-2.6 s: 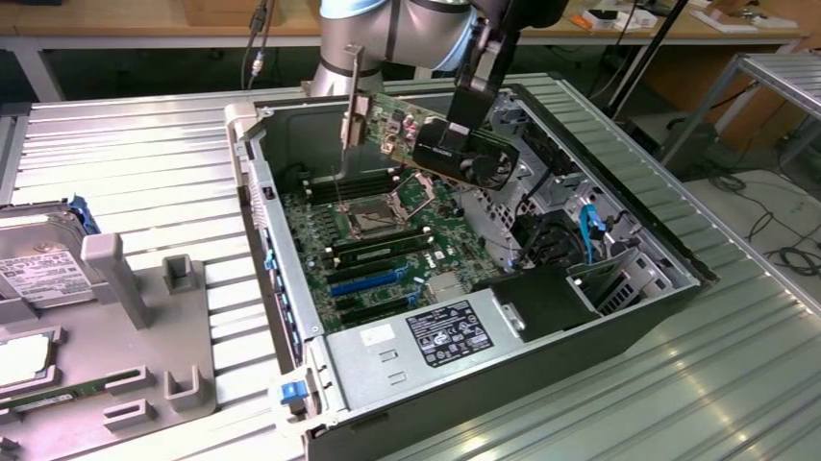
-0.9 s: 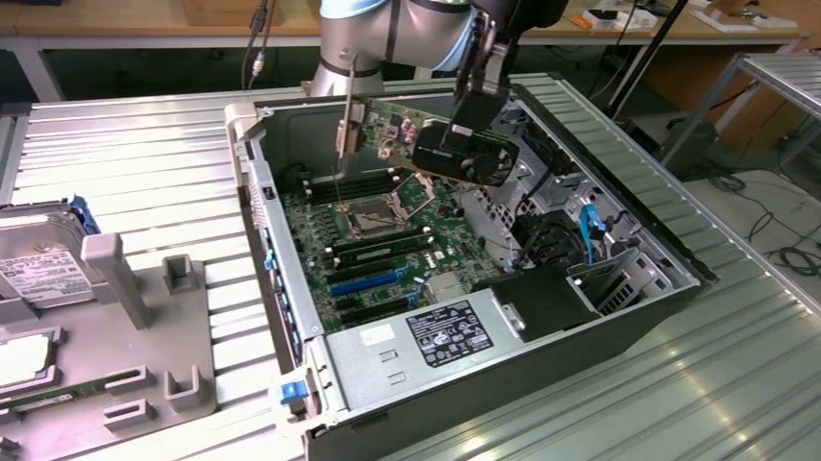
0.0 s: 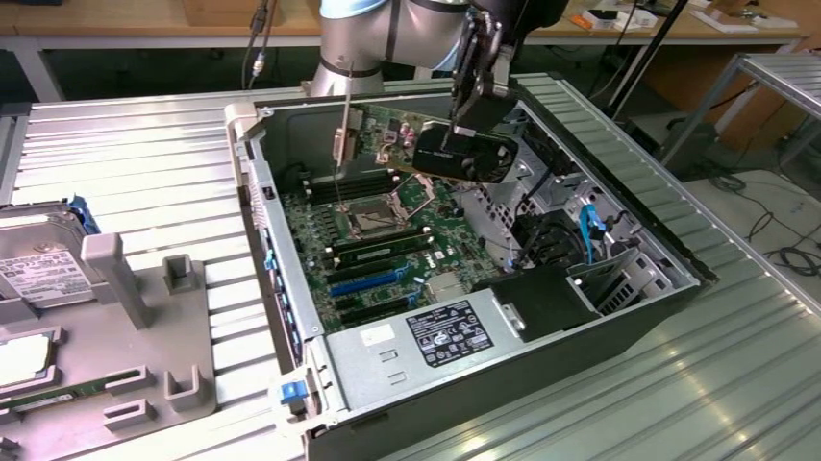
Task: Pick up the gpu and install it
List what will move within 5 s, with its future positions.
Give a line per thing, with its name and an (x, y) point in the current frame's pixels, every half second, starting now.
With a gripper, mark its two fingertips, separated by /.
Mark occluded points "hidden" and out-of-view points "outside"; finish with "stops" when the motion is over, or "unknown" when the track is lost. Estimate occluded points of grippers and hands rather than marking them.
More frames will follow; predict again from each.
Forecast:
graphics card: (427, 143) (427, 145) (426, 147) (426, 150) (426, 153) (427, 156) (428, 159) stops

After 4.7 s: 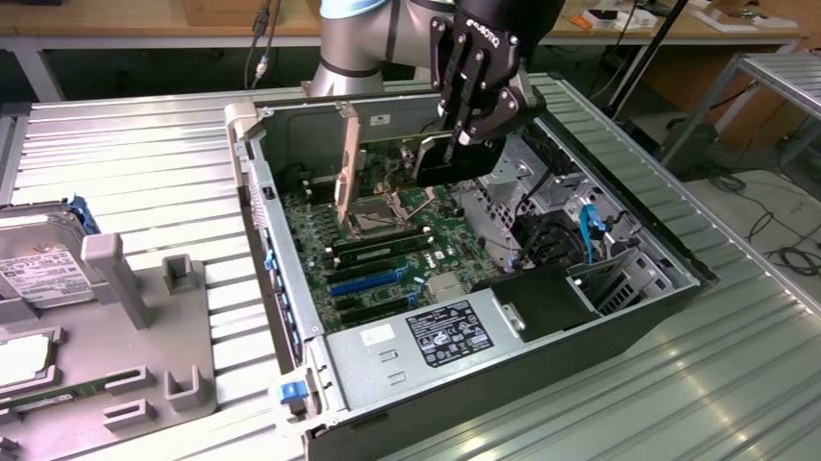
graphics card: (425, 163) (425, 164) (425, 165) (425, 166) (425, 168) (425, 170) (425, 172) (426, 174) stops

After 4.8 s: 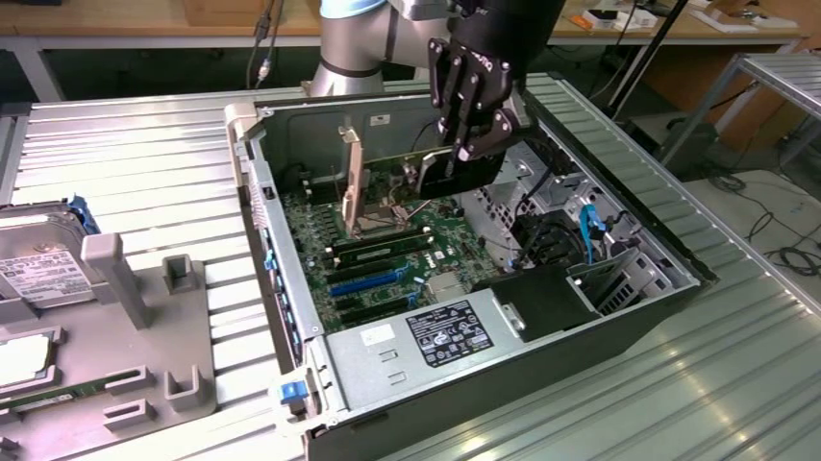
graphics card: (426, 179) (426, 181) (426, 182) (426, 184) (426, 185) (425, 187) (424, 188) (424, 190) (423, 192) stops
gripper: (446, 157)/(454, 169) (446, 159)/(454, 171) (446, 160)/(454, 172) (446, 162)/(454, 173) (445, 163)/(454, 175) (445, 166)/(453, 177) (445, 167)/(453, 178) (445, 168)/(453, 179) (443, 170)/(451, 181) (442, 173)/(450, 184) (442, 177)/(448, 188)

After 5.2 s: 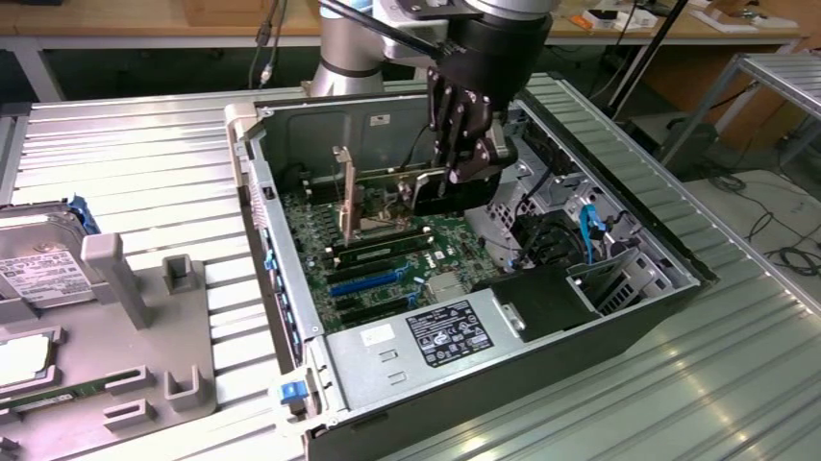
graphics card: (419, 196) (419, 197) (417, 200) (415, 208) (413, 215) (411, 225) (410, 229) (409, 230) (408, 230) (404, 233) (398, 235)
gripper: (441, 178)/(448, 190) (441, 179)/(447, 191) (440, 181)/(446, 193) (437, 190)/(443, 202) (434, 198)/(440, 210) (431, 207)/(436, 219) (429, 210)/(435, 222) (429, 210)/(435, 222) (429, 211)/(434, 223) (420, 214)/(426, 226) (413, 216)/(418, 228)

